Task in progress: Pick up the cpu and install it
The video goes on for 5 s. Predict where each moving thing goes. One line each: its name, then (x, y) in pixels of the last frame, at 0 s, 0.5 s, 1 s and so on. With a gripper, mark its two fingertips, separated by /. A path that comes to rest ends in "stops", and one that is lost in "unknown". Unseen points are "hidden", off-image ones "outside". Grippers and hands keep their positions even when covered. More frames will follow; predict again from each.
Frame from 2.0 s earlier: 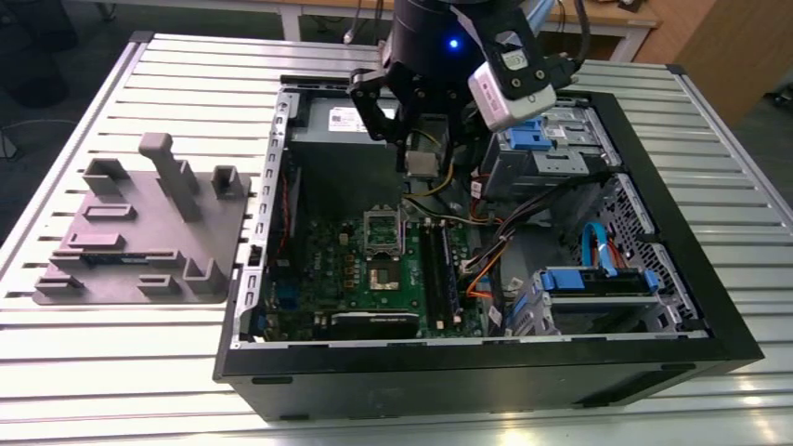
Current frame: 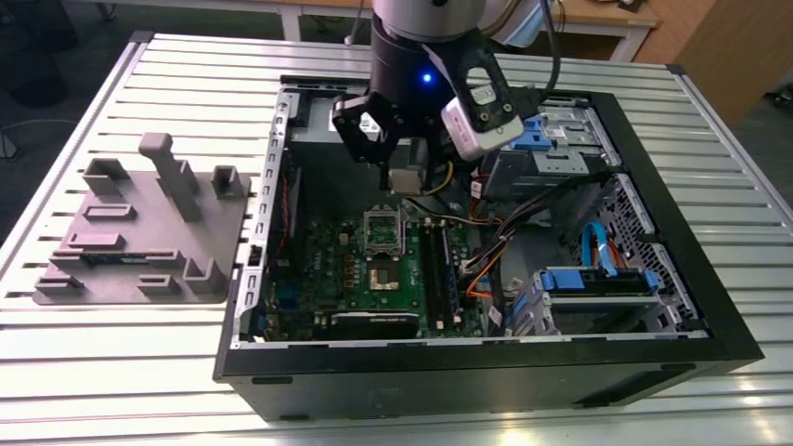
silver square CPU: (405, 182) (402, 188) (400, 192) (400, 194) (400, 195) (400, 197) (399, 202) (398, 206) stops
gripper: (425, 183)/(389, 182) (422, 189)/(387, 188) (420, 196)/(386, 195) (420, 196)/(386, 196) (420, 196)/(386, 196) (420, 199)/(385, 199) (418, 204)/(384, 204) stops

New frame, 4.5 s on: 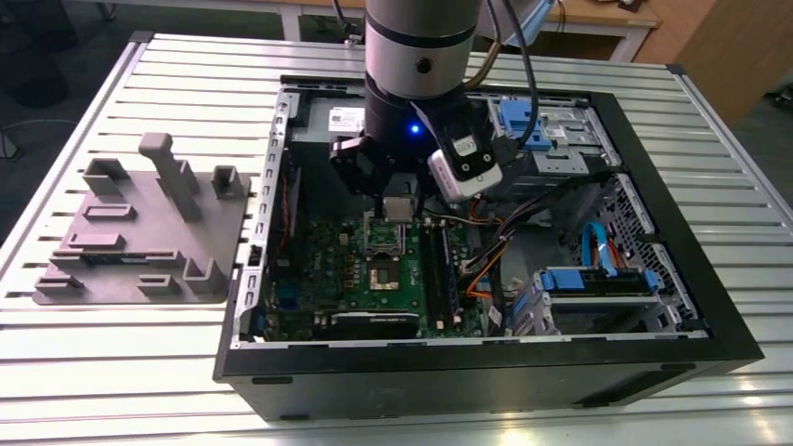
silver square CPU: (398, 209) (398, 209) (397, 212) (394, 217) (391, 222) (389, 228) (389, 235) (388, 241) (388, 248) (388, 253) (387, 258)
gripper: (417, 210)/(384, 210) (417, 210)/(384, 210) (416, 212)/(383, 212) (414, 218)/(381, 218) (409, 223)/(377, 223) (407, 230)/(375, 229) (408, 238)/(376, 238) (407, 243)/(376, 243) (407, 248)/(376, 248) (406, 252)/(375, 252) (406, 260)/(375, 260)

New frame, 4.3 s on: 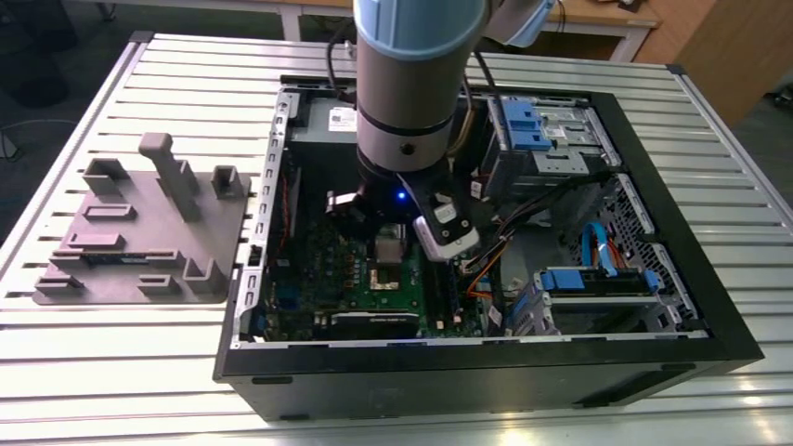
silver square CPU: (388, 251) (387, 256) (387, 261) (386, 266) (385, 271) stops
gripper: (406, 250)/(376, 250) (406, 257)/(375, 257) (405, 262)/(375, 262) (403, 266)/(374, 266) (402, 271)/(373, 271) stops

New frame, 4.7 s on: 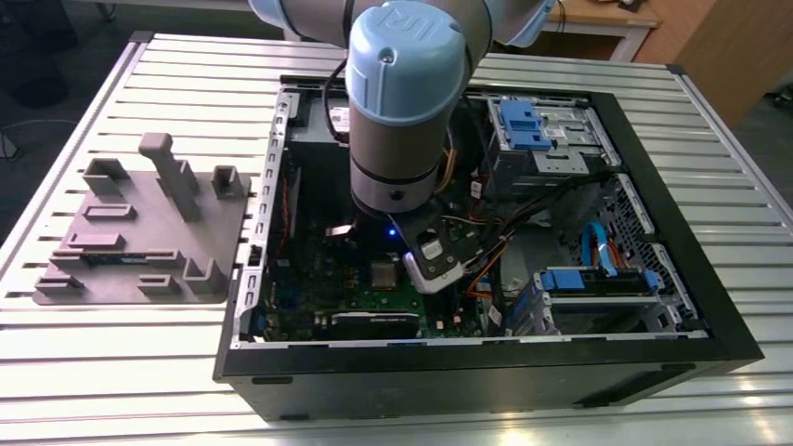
gripper: (401, 274)/(369, 274) (402, 272)/(368, 272) (403, 267)/(368, 267) (400, 262)/(371, 262) (392, 261)/(379, 261) (386, 261)/(385, 261) stops

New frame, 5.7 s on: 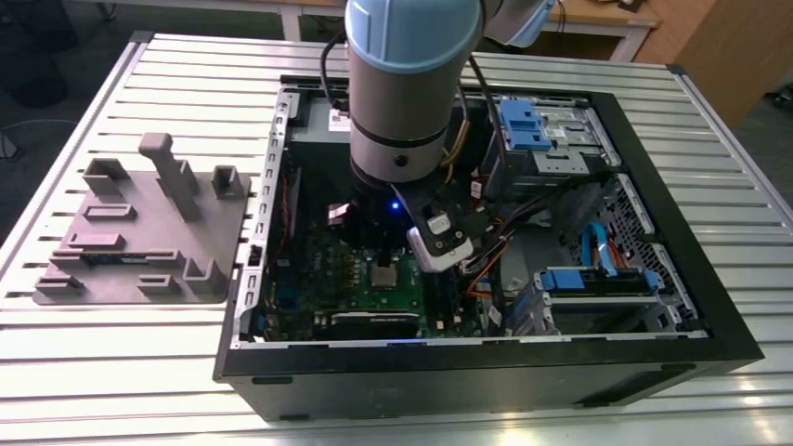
gripper: (386, 258)/(386, 258) (389, 258)/(389, 258) (395, 258)/(394, 258) (396, 248)/(395, 248) (396, 245)/(396, 245) (396, 245)/(396, 245) (396, 245)/(395, 245) (395, 246)/(395, 246) (398, 246)/(398, 246) (411, 247)/(411, 247) (413, 247)/(413, 247)

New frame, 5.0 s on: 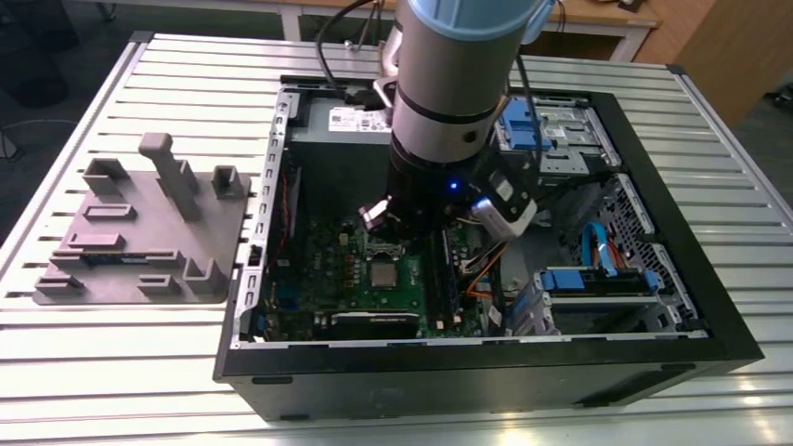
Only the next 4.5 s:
gripper: (413, 247)/(413, 247) (413, 247)/(413, 248) (413, 248)/(412, 248) (413, 246)/(412, 247) (413, 237)/(413, 237) (413, 230)/(413, 230) stops

